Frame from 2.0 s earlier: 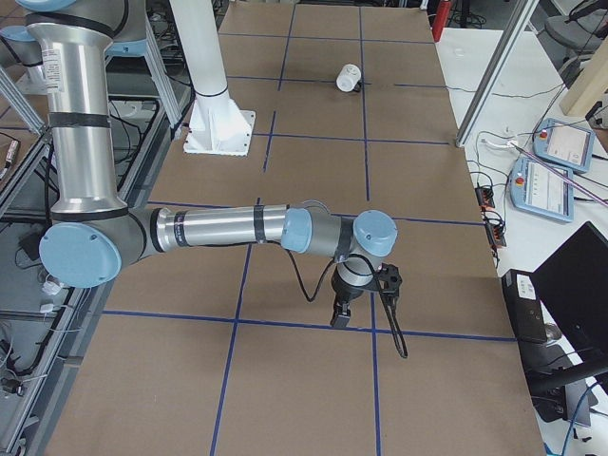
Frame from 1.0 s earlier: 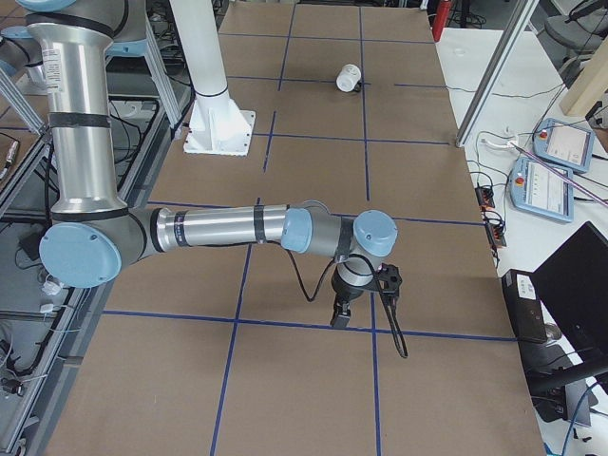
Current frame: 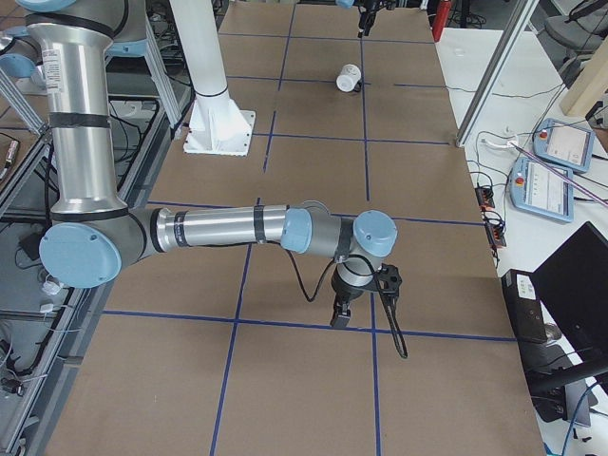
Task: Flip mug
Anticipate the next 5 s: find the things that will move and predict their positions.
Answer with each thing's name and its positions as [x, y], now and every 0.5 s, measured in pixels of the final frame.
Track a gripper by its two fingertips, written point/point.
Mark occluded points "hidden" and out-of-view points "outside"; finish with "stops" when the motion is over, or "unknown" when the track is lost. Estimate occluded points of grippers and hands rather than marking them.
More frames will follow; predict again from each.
robot's left gripper: [361, 40]/[355, 42] [357, 51]/[356, 48] [356, 54]/[357, 49] [355, 58]/[353, 52] [357, 57]/[352, 52] [358, 55]/[352, 51] [358, 57]/[353, 54] [355, 60]/[352, 55] [354, 66]/[352, 61] [351, 71]/[348, 66] [348, 75]/[346, 70]

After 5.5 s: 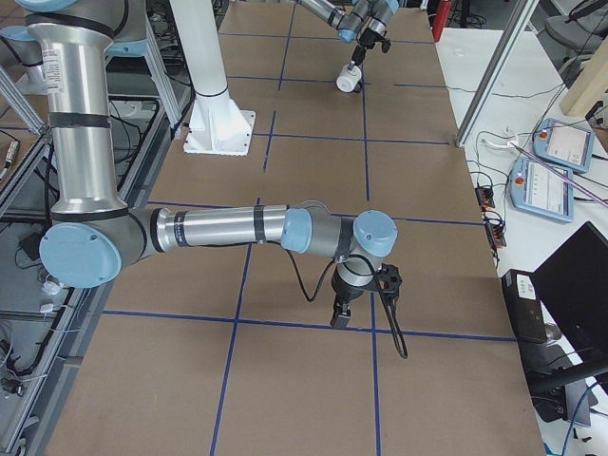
white mug with black handle: [350, 78] [351, 74] [352, 70] [353, 69] [353, 82] [352, 94] [349, 105] [347, 116] [342, 120] [336, 124] [332, 128]
robot's left gripper: [346, 75]/[344, 73] [343, 70]/[343, 70] [341, 63]/[341, 63] [348, 64]/[348, 64] [348, 79]/[348, 79] [342, 95]/[342, 96] [339, 109]/[339, 110] [339, 119]/[338, 120] [334, 122]/[334, 123] [326, 126]/[326, 127] [321, 127]/[319, 131]

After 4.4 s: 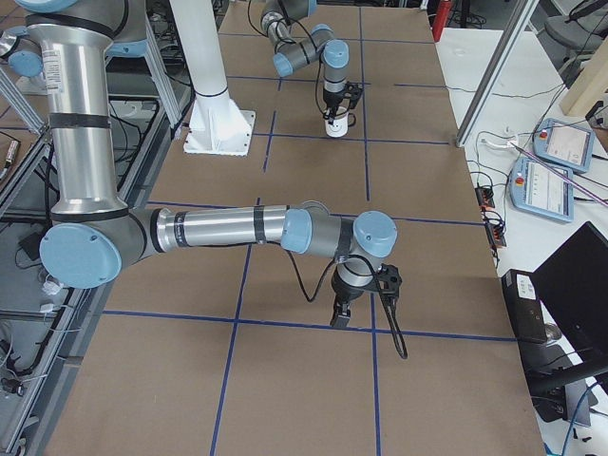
robot's left gripper: [328, 125]/[328, 126] [321, 128]/[320, 130] [324, 118]/[316, 131] [336, 92]/[328, 105] [354, 65]/[346, 76] [368, 38]/[360, 48] [363, 7]/[358, 17] outside/[349, 2] outside/[343, 2] stops

